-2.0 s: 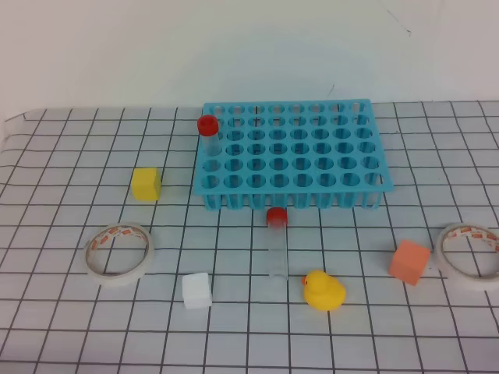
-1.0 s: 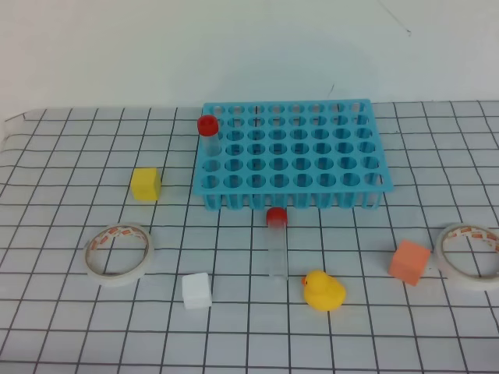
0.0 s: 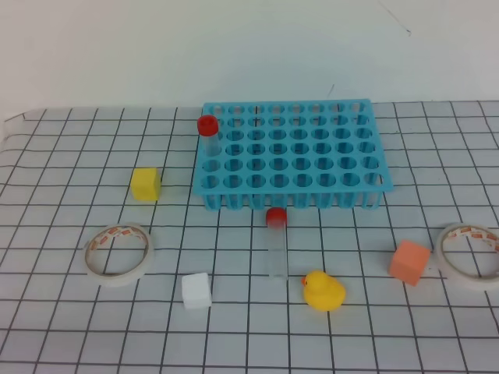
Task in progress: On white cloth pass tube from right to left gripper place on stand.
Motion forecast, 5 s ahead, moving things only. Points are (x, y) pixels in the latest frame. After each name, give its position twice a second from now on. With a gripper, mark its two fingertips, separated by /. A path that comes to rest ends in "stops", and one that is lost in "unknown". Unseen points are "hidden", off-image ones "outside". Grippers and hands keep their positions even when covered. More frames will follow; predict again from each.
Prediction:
clear test tube with red cap: (278, 244) (278, 244) (278, 244) (278, 244) (278, 244) (278, 244) (275, 248) (257, 187) (196, 125) (129, 151) (83, 168)
left gripper: outside outside outside outside outside outside outside (6, 282)/(16, 283) outside (6, 158)/(21, 162) (1, 159)/(45, 166)
right gripper: outside outside outside (396, 242)/(399, 232) (284, 251)/(306, 244) (263, 259)/(289, 252) (268, 260)/(286, 250) (257, 201)/(270, 188) (192, 146)/(212, 126) (126, 173)/(150, 153) (74, 188)/(101, 160)

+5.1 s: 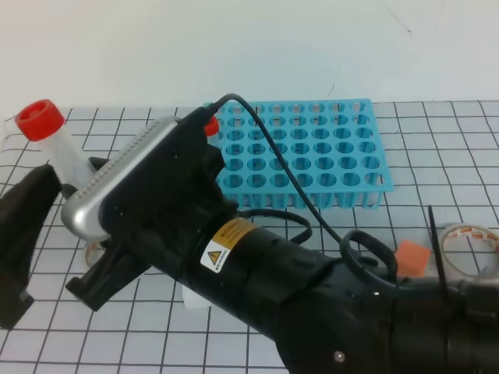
clear test tube with red cap: (75, 171) (45, 203) (35, 209) (29, 212) (29, 209) (29, 206) (29, 203) (31, 210) (38, 225) (39, 227) (43, 226)
left gripper: (0, 160)/(51, 167) (0, 140)/(45, 155) (0, 144)/(35, 152) (0, 146)/(28, 150) (0, 144)/(29, 150) (0, 143)/(28, 149) (0, 141)/(27, 148) (2, 149)/(35, 160) (6, 163)/(51, 179) (8, 164)/(52, 180) (14, 163)/(58, 179)
right gripper: (64, 189)/(91, 160) (35, 227)/(62, 192) (21, 232)/(47, 196) (15, 237)/(46, 195) (21, 241)/(64, 187) (37, 252)/(79, 192) (175, 289)/(182, 260) (335, 313)/(337, 306) outside outside outside

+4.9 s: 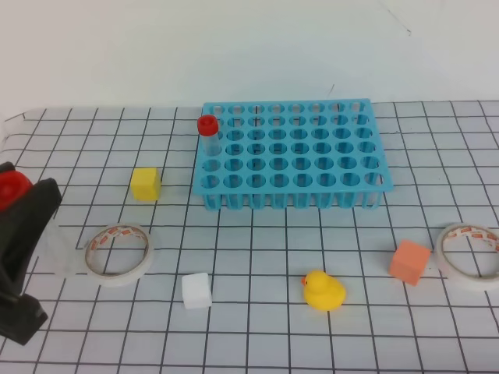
clear test tube with red cap: (39, 228) (61, 221) (105, 147) (194, 102) (232, 97) (231, 106) (230, 116) (229, 120) (230, 122) (232, 126) (233, 132)
left gripper: (9, 164)/(54, 181) (35, 158)/(77, 172) (83, 88)/(121, 99) (183, 52)/(215, 62) (226, 54)/(253, 63) (224, 69)/(249, 76) (221, 84)/(245, 89) (219, 89)/(243, 94) (219, 92)/(243, 97) (219, 95)/(246, 101) outside

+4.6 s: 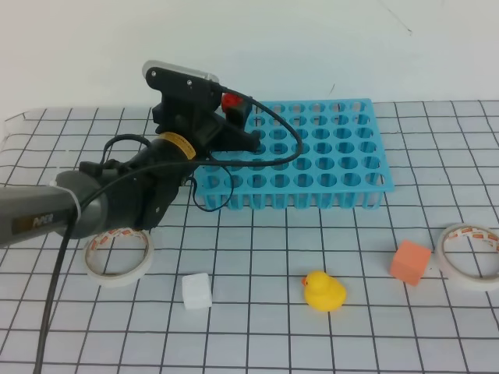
clear test tube with red cap: (233, 127) (233, 134) (234, 140) stops

